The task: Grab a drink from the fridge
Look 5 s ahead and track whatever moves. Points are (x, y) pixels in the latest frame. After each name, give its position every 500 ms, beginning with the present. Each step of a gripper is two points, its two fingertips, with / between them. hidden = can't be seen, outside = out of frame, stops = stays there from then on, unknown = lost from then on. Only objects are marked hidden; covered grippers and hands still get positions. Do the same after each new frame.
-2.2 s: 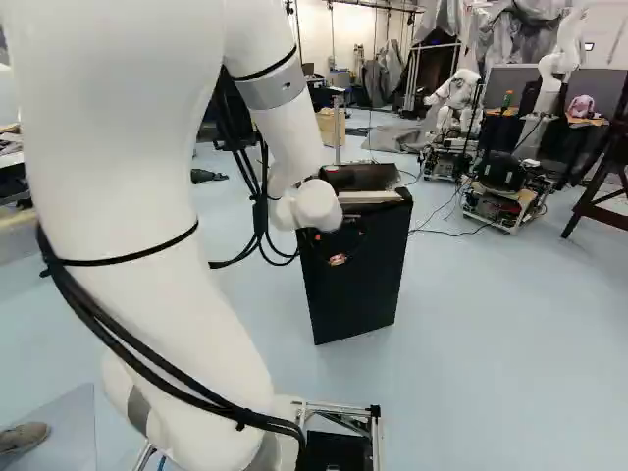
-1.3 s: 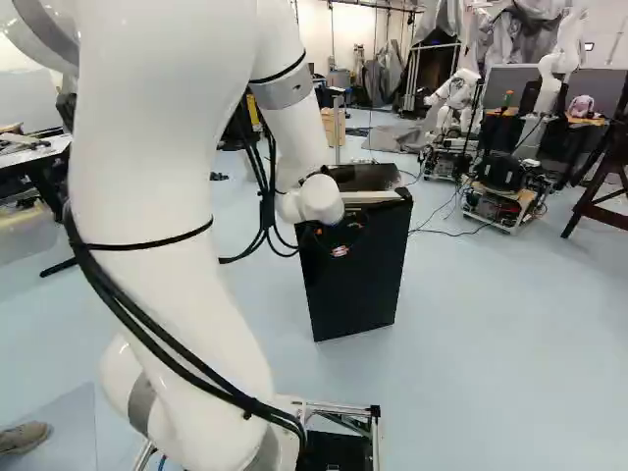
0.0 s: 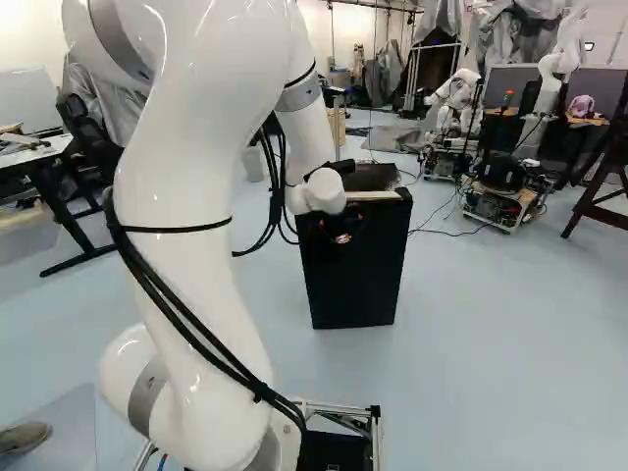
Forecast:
robot gripper: (322, 200)/(357, 200) (322, 200)/(357, 200) (321, 200)/(357, 200) (321, 201)/(356, 201) (321, 199)/(357, 199) (322, 197)/(357, 197) (322, 197)/(357, 197) (320, 200)/(356, 201) (319, 196)/(356, 197) (316, 185)/(354, 186) (313, 178)/(351, 176)

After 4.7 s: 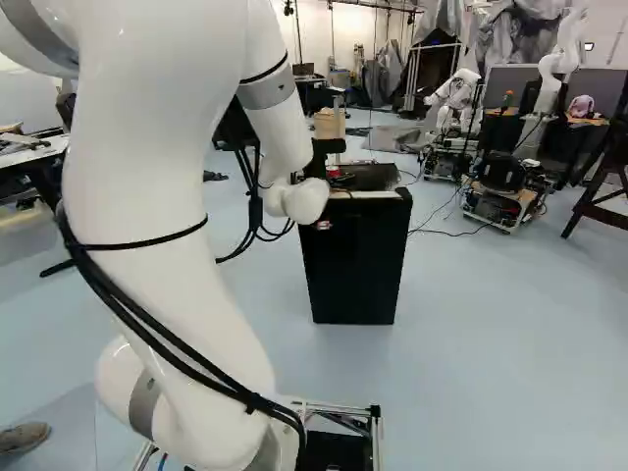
red drink can: (333, 179) (333, 179) (333, 179) (333, 179) (333, 179) (333, 179) (332, 175) (332, 168) (332, 160) (328, 161) (321, 165)
robot gripper: (314, 180)/(352, 179) (312, 177)/(350, 174) (310, 180)/(346, 178) (313, 182)/(347, 181) (318, 182)/(348, 181) (322, 180)/(344, 179) (324, 177)/(341, 176) (324, 170)/(341, 169) (323, 163)/(341, 162) (319, 164)/(337, 163) (312, 168)/(331, 167)

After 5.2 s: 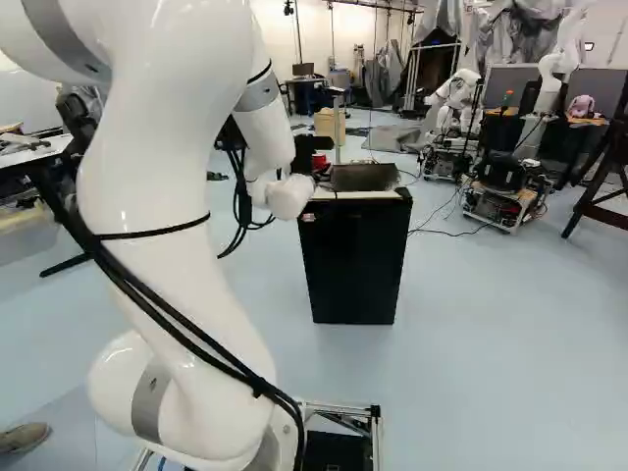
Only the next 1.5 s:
red drink can: (318, 168) (307, 182) (298, 199) (291, 214)
robot gripper: (309, 171)/(328, 170) (298, 185)/(319, 184) (287, 203)/(310, 201) (279, 218)/(304, 216)

